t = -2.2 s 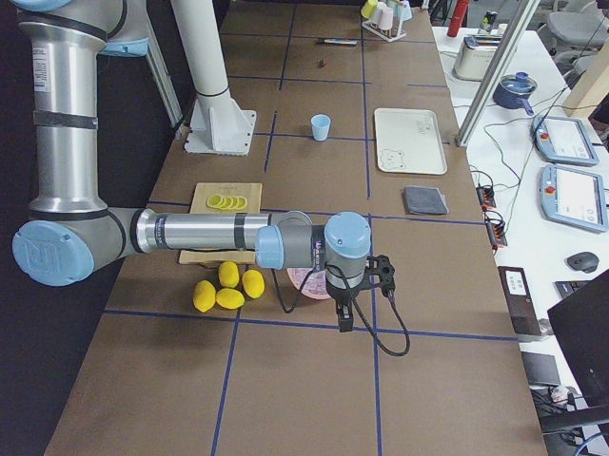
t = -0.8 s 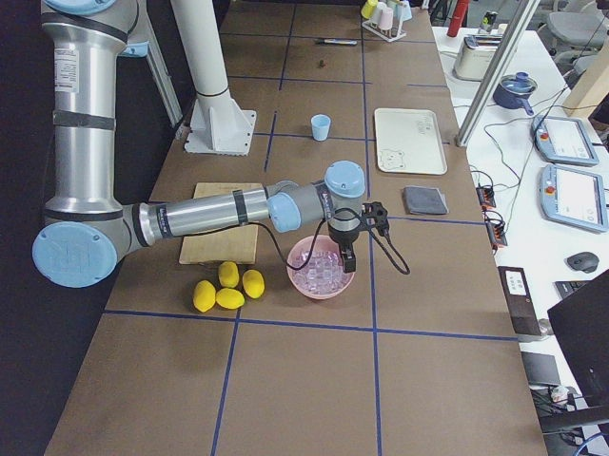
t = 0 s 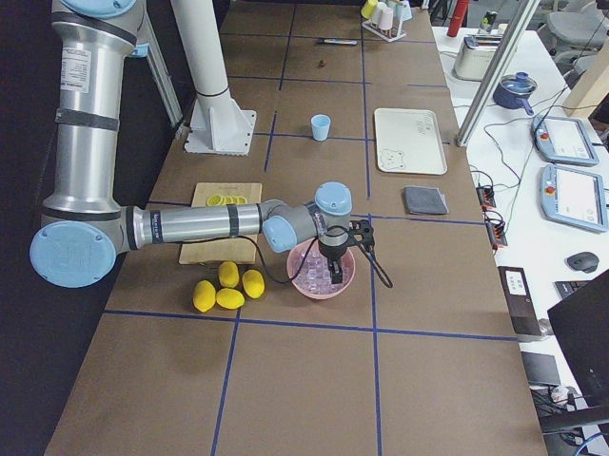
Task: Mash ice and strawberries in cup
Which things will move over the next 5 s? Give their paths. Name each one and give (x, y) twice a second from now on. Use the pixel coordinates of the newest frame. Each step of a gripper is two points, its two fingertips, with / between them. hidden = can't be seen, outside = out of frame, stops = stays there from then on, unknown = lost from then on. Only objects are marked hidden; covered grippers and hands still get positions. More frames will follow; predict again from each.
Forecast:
clear ice cube: (331, 277) (331, 277) (331, 277) (331, 277) (331, 275) (339, 253) (355, 210) (353, 171) (336, 135) (324, 110) hidden
robot's right gripper: (331, 258)/(335, 281) (329, 261)/(333, 280) (328, 264)/(331, 280) (327, 265)/(330, 280) (327, 269)/(329, 278) (331, 262)/(333, 269) (356, 209)/(358, 215) (351, 152)/(352, 157) (333, 116)/(334, 120) (325, 108)/(325, 112) (322, 112)/(322, 116)

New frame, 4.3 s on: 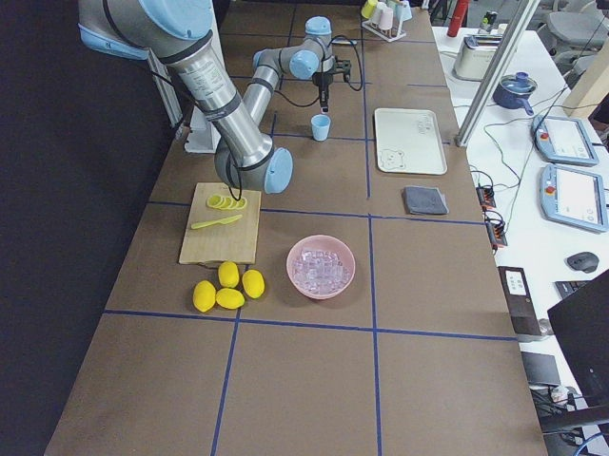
robot's right gripper: (326, 107)/(326, 111) (323, 111)/(323, 115) (319, 113)/(319, 119) (327, 110)/(327, 124) (336, 138)/(340, 154) (335, 178)/(343, 197) (322, 213)/(333, 236) (321, 236)/(333, 260) (316, 247)/(328, 271) (315, 249)/(325, 270) (316, 254)/(323, 269)

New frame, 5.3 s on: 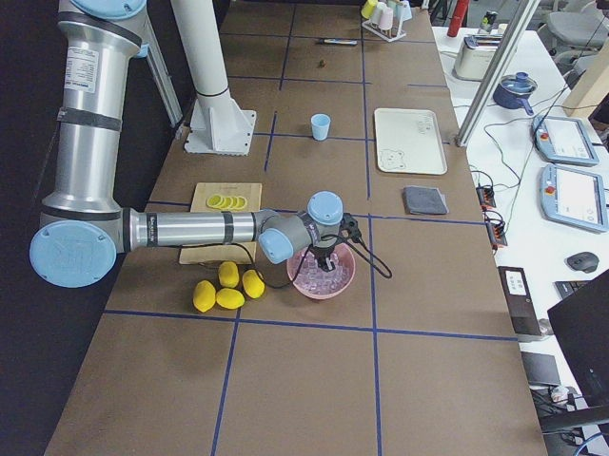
clear ice cube: (327, 268) (340, 250) (350, 223) (351, 176) (344, 149) (331, 133) (318, 117) hidden hidden hidden hidden
robot's right gripper: (318, 258)/(321, 265) (326, 252)/(329, 258) (349, 216)/(350, 223) (356, 171)/(356, 176) (345, 135)/(344, 140) (327, 114)/(326, 118) (319, 111)/(318, 115) (319, 107)/(316, 118) (323, 108)/(320, 125) (329, 140)/(329, 158) (323, 185)/(328, 204)

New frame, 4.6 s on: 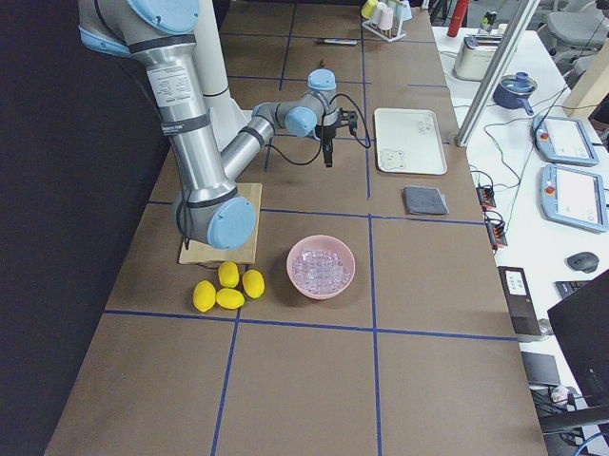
clear ice cube: (319, 281) (319, 281) (319, 281) (319, 281) (319, 281) (318, 281) (317, 278) (324, 264) (337, 243) (337, 190) (334, 134)
robot's right gripper: (328, 150)/(329, 168) (321, 195)/(327, 214) (312, 229)/(320, 251) (311, 252)/(323, 275) (311, 260)/(322, 282) (308, 265)/(317, 285) (306, 265)/(313, 280) (309, 267)/(312, 273) (332, 236)/(335, 242) (342, 180)/(343, 186) (336, 134)/(336, 138)

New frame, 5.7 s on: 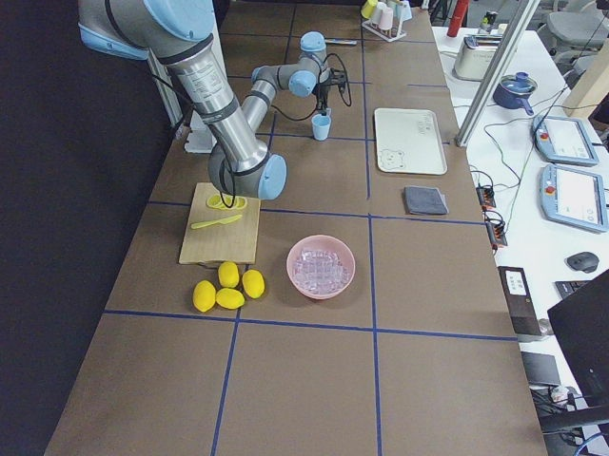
robot's left gripper: outside outside outside outside outside outside outside outside (348, 9)/(345, 17) (337, 36)/(336, 43) (328, 55)/(327, 63)
robot's right gripper: (324, 111)/(324, 115) (320, 111)/(318, 122) (327, 109)/(324, 126) (352, 135)/(353, 152) (365, 183)/(374, 203) (349, 244)/(362, 271) (326, 274)/(336, 307) (323, 279)/(331, 312) stops

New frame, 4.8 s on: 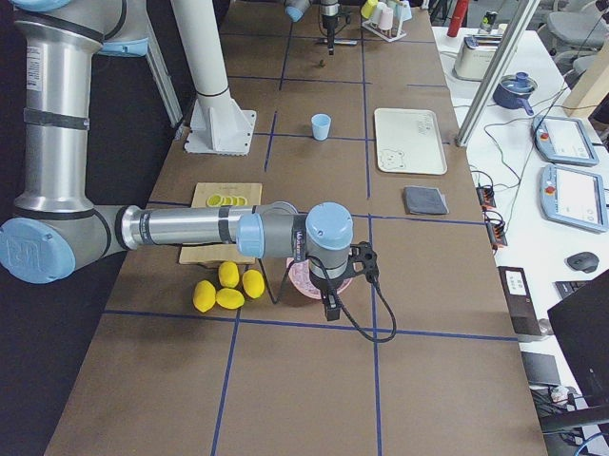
small red strawberry: (322, 64) (322, 64) (322, 64) (322, 64) (323, 60) (324, 59) (321, 71) (319, 90) hidden hidden hidden
robot's left gripper: (332, 47)/(331, 56) (326, 57)/(325, 67) (324, 57)/(323, 67) (323, 61)/(323, 66) (324, 61)/(323, 64) (326, 57)/(325, 61) (321, 67)/(321, 71) (317, 89)/(317, 93) (318, 101)/(319, 105) (318, 96)/(319, 107) (318, 86)/(318, 98)

